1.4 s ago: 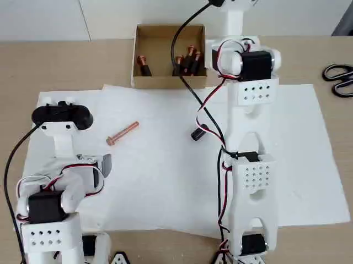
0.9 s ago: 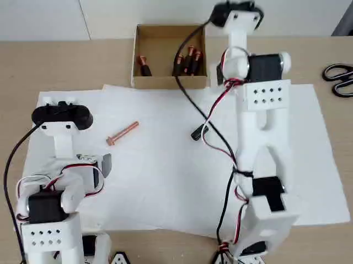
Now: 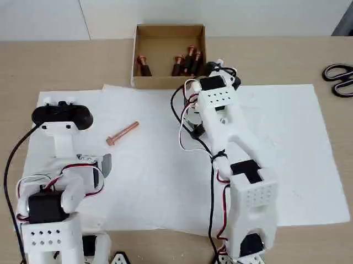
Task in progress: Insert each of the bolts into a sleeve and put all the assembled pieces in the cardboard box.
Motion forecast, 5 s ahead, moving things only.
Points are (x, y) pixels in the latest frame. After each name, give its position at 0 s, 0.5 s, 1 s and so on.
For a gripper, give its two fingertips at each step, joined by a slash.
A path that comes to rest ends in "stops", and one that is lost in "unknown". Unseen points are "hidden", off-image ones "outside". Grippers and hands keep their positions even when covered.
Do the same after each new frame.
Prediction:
black sleeve: (199, 131) (204, 128) (210, 126) (216, 124) (226, 128) (223, 135) (223, 135) (220, 136) (223, 136) (233, 131) (243, 126)
left gripper: (77, 155)/(110, 154) (77, 155)/(110, 154) (77, 155)/(110, 154) (77, 155)/(110, 154) (77, 155)/(110, 154) (77, 155)/(110, 154) (77, 155)/(110, 154) (77, 155)/(110, 154) (77, 155)/(110, 154) (85, 141)/(111, 150) (93, 128)/(111, 146)
right gripper: (193, 122)/(217, 118) (199, 121)/(222, 119) (204, 120)/(228, 119) (210, 120)/(234, 119) (217, 125)/(241, 119) (213, 131)/(237, 124) (213, 131)/(236, 124) (209, 134)/(228, 127) (217, 134)/(229, 130) (227, 128)/(239, 125) (236, 123)/(249, 120)

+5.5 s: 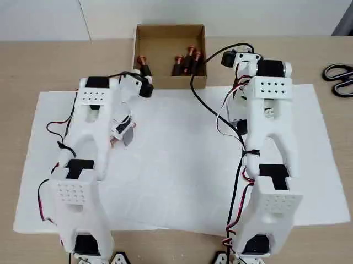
copper bolt: (121, 135) (124, 135) (129, 124) (135, 124) (137, 135) (137, 140) stops
left gripper: (113, 130)/(126, 146) (120, 133)/(124, 139) (126, 121)/(128, 128) (131, 122)/(132, 128) (134, 132)/(134, 138) (122, 117)/(125, 123) (113, 114)/(120, 115) (110, 126)/(121, 120) (107, 138)/(122, 125) (114, 148)/(128, 131) (123, 156)/(137, 134)

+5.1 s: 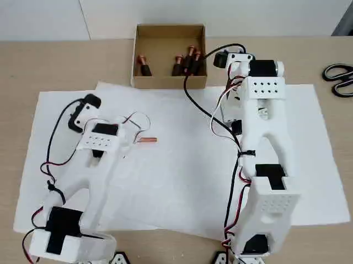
copper bolt: (137, 140) (137, 139) (137, 140) (132, 138) (127, 136) (124, 144) (123, 155) (121, 154) (115, 139) (105, 126) (119, 124)
black sleeve: (237, 127) (237, 127) (237, 127) (237, 127) (237, 127) (237, 128) (237, 131) (237, 129) (245, 116) (264, 95) hidden
left gripper: (124, 157)/(139, 134) (127, 148)/(135, 136) (129, 144)/(133, 136) (125, 139)/(130, 134) (121, 135)/(127, 131) (120, 141)/(127, 140) (120, 149)/(127, 151) (119, 148)/(126, 150) (113, 132)/(119, 133) (101, 117)/(108, 117) (114, 115)/(122, 115)
right gripper: (231, 124)/(243, 122) (231, 124)/(243, 122) (231, 124)/(243, 122) (231, 124)/(243, 122) (231, 124)/(243, 122) (230, 126)/(243, 124) (230, 128)/(243, 126) (231, 127)/(243, 125) (238, 114)/(252, 112) (253, 104)/(271, 101) (232, 138)/(248, 134)

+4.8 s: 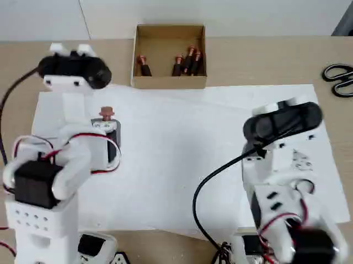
copper bolt: (107, 127) (138, 121) (159, 118) (172, 122) (178, 130) (183, 141) (184, 150) (184, 156) (184, 159) (184, 161) hidden
black sleeve: hidden hidden (191, 154) (188, 156) (185, 157) (185, 158) (185, 158) (184, 158) (184, 159) (184, 148) (181, 93)
left gripper: (103, 118)/(110, 118) (130, 111)/(140, 110) (150, 106)/(161, 105) (164, 109)/(175, 108) (172, 118)/(183, 117) (178, 130)/(188, 129) (179, 141)/(190, 142) (178, 147)/(198, 156) (165, 139)/(191, 147) (144, 132)/(175, 136) (103, 139)/(139, 141)
right gripper: (251, 132)/(268, 128) (204, 148)/(218, 143) (183, 152)/(197, 148) (180, 154)/(194, 150) (177, 157)/(192, 152) (177, 158)/(192, 153) (178, 158)/(192, 153) (177, 158)/(192, 153) (176, 158)/(191, 153) (175, 147)/(191, 142) (173, 93)/(188, 89)

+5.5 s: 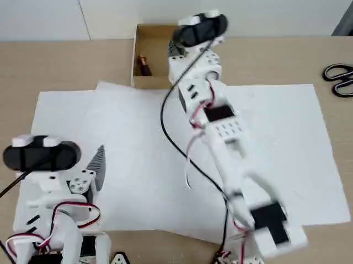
copper bolt: hidden hidden hidden hidden (158, 57) (160, 57) (170, 60) stops
black sleeve: (179, 38) (173, 41) (167, 47) (161, 54) (157, 58) (159, 58) (169, 61) stops
left gripper: (62, 146)/(103, 145) (56, 146)/(97, 145) (57, 146)/(97, 145) (58, 146)/(98, 145) (55, 148)/(96, 148) (49, 159)/(91, 157) (49, 159)/(90, 158) (57, 150)/(96, 148) (70, 155)/(104, 154) (79, 163)/(110, 162) (81, 166)/(112, 165)
right gripper: (170, 40)/(185, 35) (167, 44)/(180, 40) (167, 41)/(186, 37) (167, 39)/(192, 35) (169, 32)/(198, 28) (167, 18)/(203, 12) (206, 22)/(247, 11) (231, 95)/(267, 87) (235, 135)/(261, 130) (235, 157)/(255, 154) (235, 165)/(254, 163)

